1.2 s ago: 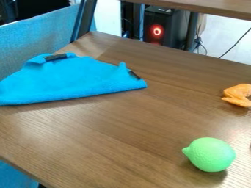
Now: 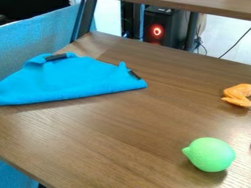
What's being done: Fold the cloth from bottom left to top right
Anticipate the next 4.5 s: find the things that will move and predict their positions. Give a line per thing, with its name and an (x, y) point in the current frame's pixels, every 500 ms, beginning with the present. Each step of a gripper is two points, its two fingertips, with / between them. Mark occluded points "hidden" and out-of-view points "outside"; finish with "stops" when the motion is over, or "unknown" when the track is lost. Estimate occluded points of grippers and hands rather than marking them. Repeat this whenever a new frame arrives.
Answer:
blue cloth: (64, 80) (64, 80) (64, 80) (64, 80) (64, 79) (68, 78) (74, 75) (83, 71) (91, 69) (96, 72)
black robot gripper: outside outside outside outside outside outside (25, 45)/(30, 40) (67, 38)/(72, 35) (108, 49)/(112, 47) (126, 62)/(134, 60)

